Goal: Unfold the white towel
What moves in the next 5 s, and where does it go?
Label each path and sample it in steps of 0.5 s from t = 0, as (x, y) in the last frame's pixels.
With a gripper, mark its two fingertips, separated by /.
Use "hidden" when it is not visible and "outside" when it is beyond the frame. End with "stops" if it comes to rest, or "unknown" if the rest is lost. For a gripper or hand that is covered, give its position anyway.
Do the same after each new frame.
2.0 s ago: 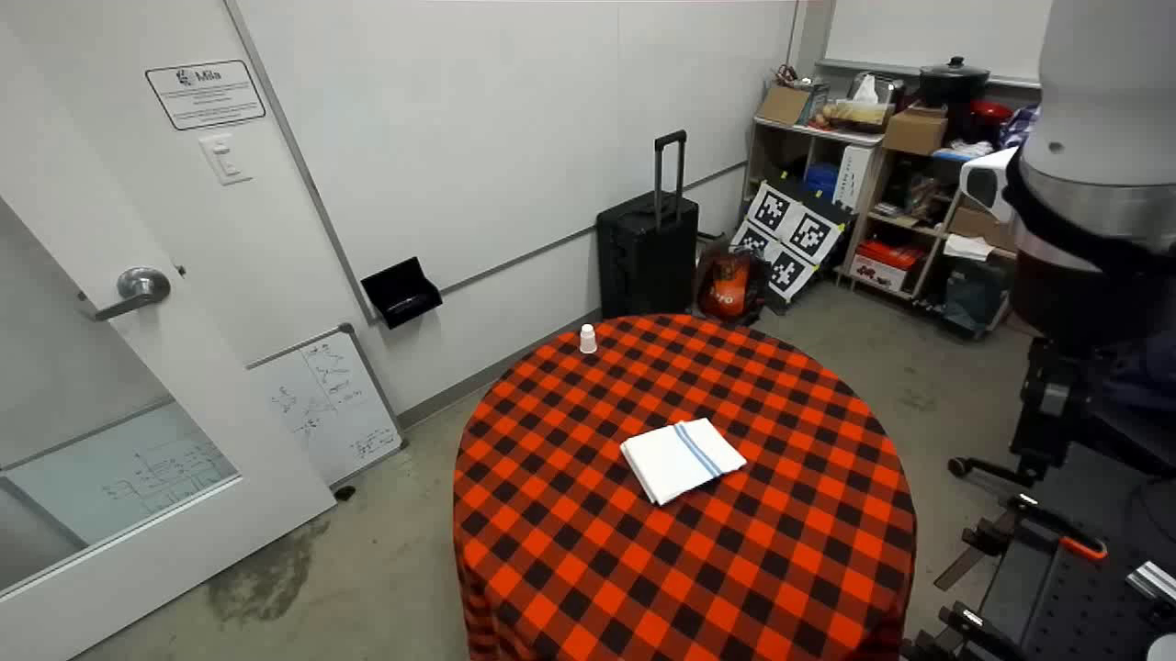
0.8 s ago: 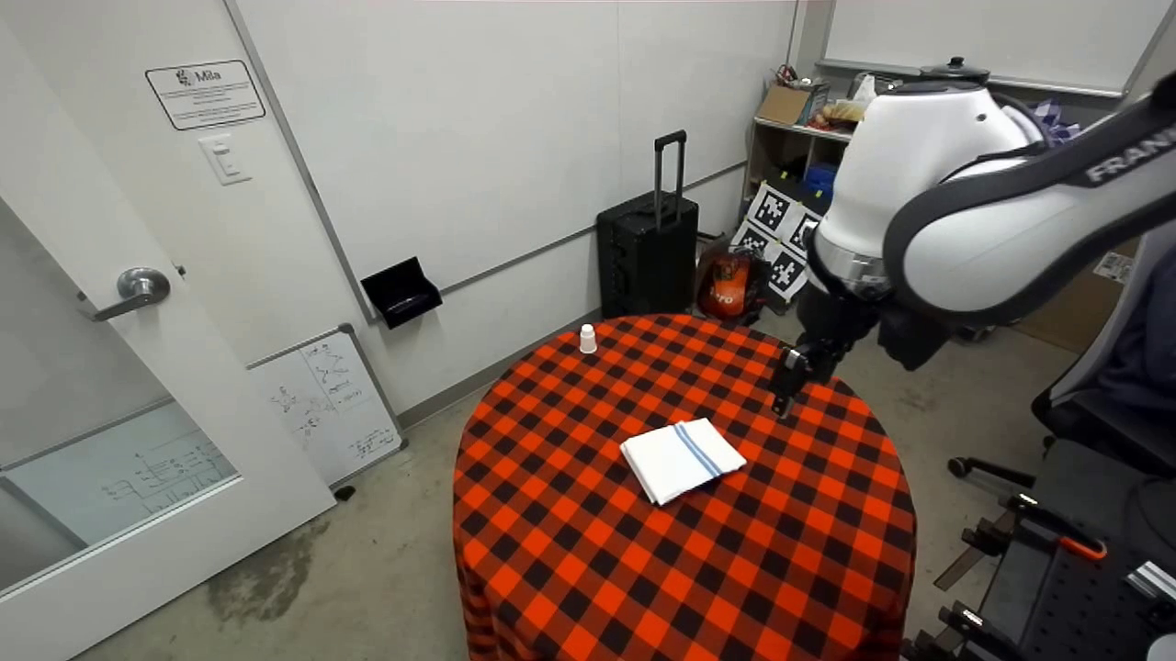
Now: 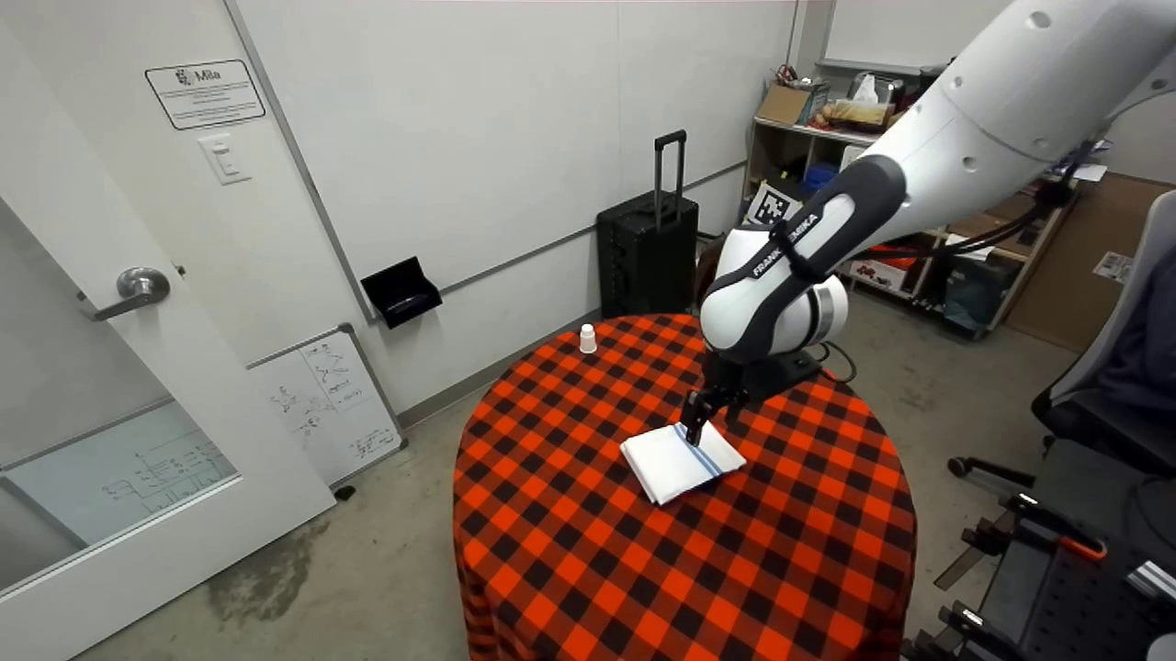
gripper: (729, 425)/(694, 443) (723, 451)/(690, 465) (739, 449)/(705, 459) (736, 449)/(702, 457) (720, 455)/(699, 460) (710, 455)/(703, 456) (722, 447)/(698, 451) (735, 443)/(700, 442) (730, 449)/(708, 446) (722, 447)/(713, 445) (715, 442)/(712, 441)

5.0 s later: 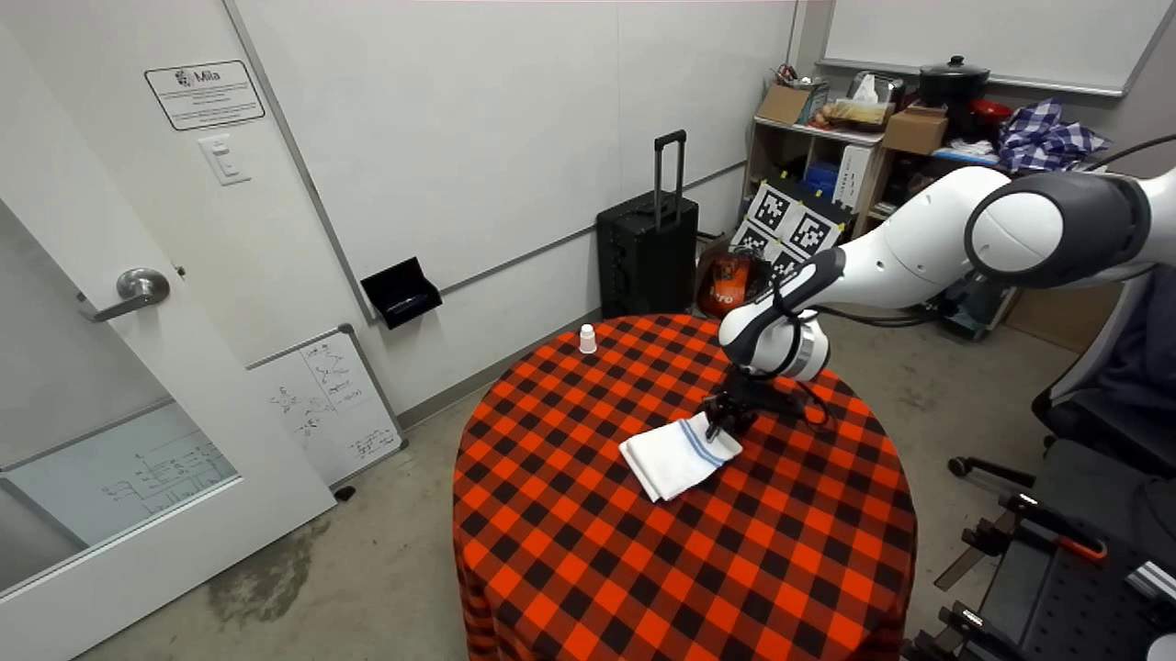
white towel with blue stripes: (680, 454) (680, 445) (685, 432) (711, 392) (753, 349) (852, 300) (936, 246) (966, 220) (880, 242) (818, 305) (770, 364)
gripper: (715, 442)/(712, 441) (712, 410)/(709, 410) (719, 382)/(716, 383) (751, 318)/(748, 319) (814, 226)/(810, 228) (914, 150)/(911, 153) (1017, 75)/(1012, 78) (1022, 65)/(1017, 67) (934, 103)/(930, 104) (835, 188)/(832, 190) (767, 268)/(764, 269)

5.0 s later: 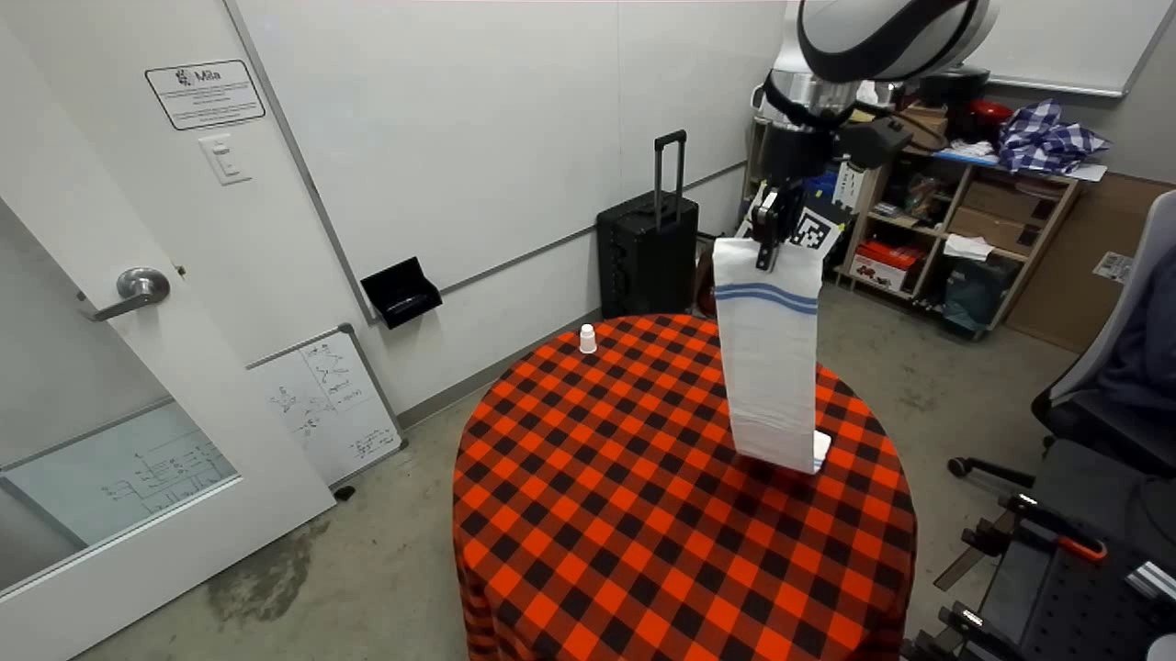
white towel with blue stripes: (770, 364) (751, 413) (736, 456) (733, 487) (733, 509) (734, 520) (736, 529) (731, 548) stops
gripper: (767, 268)/(764, 269) (733, 337)/(731, 339) (695, 392)/(693, 394) (670, 436)/(669, 437) (668, 470)/(666, 471) (657, 529)/(656, 531) (643, 582)/(641, 584) (636, 591)/(628, 605) (636, 569)/(619, 593) (652, 517)/(631, 535) (713, 464)/(688, 480)

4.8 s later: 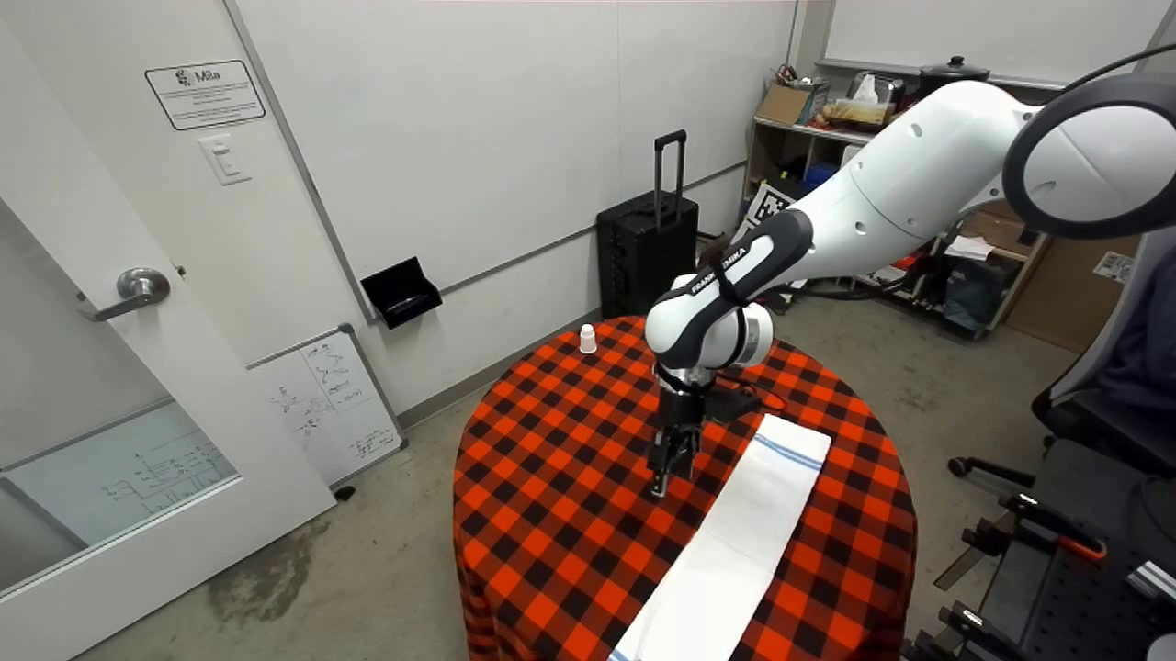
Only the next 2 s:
gripper: (686, 479)/(662, 495) (746, 441)/(719, 459) (779, 427)/(749, 449) (798, 427)/(772, 457) (805, 421)/(778, 451)

